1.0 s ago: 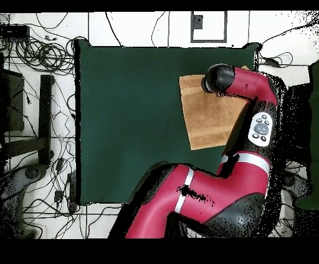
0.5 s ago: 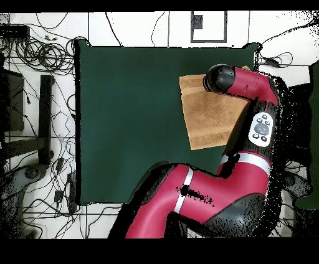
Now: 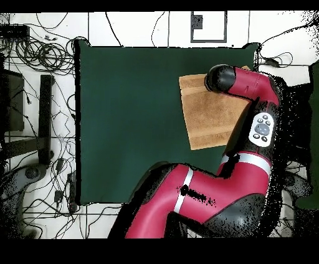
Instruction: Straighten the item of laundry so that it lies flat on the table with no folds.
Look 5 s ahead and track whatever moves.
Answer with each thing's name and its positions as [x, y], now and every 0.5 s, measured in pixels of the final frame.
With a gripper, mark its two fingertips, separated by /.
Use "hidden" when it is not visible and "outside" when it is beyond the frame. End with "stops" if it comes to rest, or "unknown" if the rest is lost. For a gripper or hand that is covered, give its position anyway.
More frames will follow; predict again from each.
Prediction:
gripper: [228, 75]/[230, 85] [228, 76]/[230, 85] [224, 82]/[226, 91] [225, 82]/[227, 92] [226, 82]/[228, 92] [233, 75]/[234, 85] [235, 74]/[237, 84] [241, 75]/[242, 86] [250, 77]/[251, 88] [270, 69]/[272, 80] [316, 74]/[317, 85]

